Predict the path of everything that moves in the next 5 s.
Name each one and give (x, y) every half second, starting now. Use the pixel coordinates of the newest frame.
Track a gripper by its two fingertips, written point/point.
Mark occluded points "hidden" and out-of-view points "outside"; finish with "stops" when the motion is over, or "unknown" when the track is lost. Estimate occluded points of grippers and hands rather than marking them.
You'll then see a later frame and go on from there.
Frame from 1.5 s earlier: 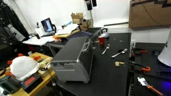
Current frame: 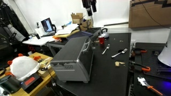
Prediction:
gripper: (94, 12)/(90, 15) (95, 21)/(91, 25) (97, 27)/(94, 31) (98, 33)/(96, 38) (97, 35)/(96, 40) (96, 36)/(95, 41) (95, 35)/(94, 41) (93, 35)/(92, 41) (93, 36)/(93, 42) stops

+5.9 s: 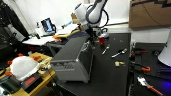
gripper: (95, 37)/(94, 43) (96, 37)/(92, 43) (97, 36)/(93, 41) (96, 33)/(91, 38) (91, 31)/(85, 35) (85, 32)/(78, 35) (81, 34)/(73, 37) (78, 35)/(69, 38) (75, 37)/(66, 40) (74, 37)/(66, 40) (75, 39)/(67, 41)

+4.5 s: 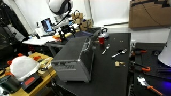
silver toaster oven: (74, 60) (74, 60) (74, 60) (74, 60) (74, 60) (74, 60) (75, 59) (76, 59) (76, 59) (78, 58) (79, 58)
gripper: (74, 37)/(66, 40) (75, 39)/(67, 41) (76, 38)/(69, 41) (76, 38)/(69, 41) (76, 38)/(69, 41) (76, 39)/(69, 42) (77, 37)/(70, 41) (78, 36)/(71, 40) (80, 35)/(73, 39) (83, 34)/(76, 38) (85, 35)/(78, 39)

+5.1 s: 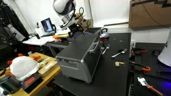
gripper: (84, 35)/(77, 40) (77, 39)/(68, 43) (72, 40)/(62, 44) (72, 39)/(62, 43) (79, 40)/(69, 44) (87, 37)/(79, 42) (93, 35)/(87, 39) (98, 32)/(94, 37) (101, 32)/(100, 36) (102, 34)/(101, 39) (103, 37)/(102, 42)

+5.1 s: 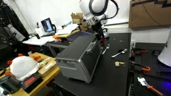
gripper: (103, 37)/(102, 42) (103, 38)/(103, 44) (103, 42)/(102, 44) (101, 42)/(101, 43) (100, 40)/(100, 44) (101, 40)/(100, 45) (102, 43)/(101, 45) (102, 43)/(101, 44) (102, 44)/(101, 44) (102, 44)/(101, 44) (102, 43)/(99, 45)

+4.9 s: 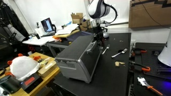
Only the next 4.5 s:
gripper: (102, 44)/(100, 46) (101, 40)/(98, 44) (102, 40)/(98, 44) (103, 40)/(99, 44) (104, 40)/(100, 42) (104, 43)/(102, 45) (103, 44)/(103, 45) (104, 41)/(102, 43) (103, 40)/(101, 44) (102, 43)/(101, 44)

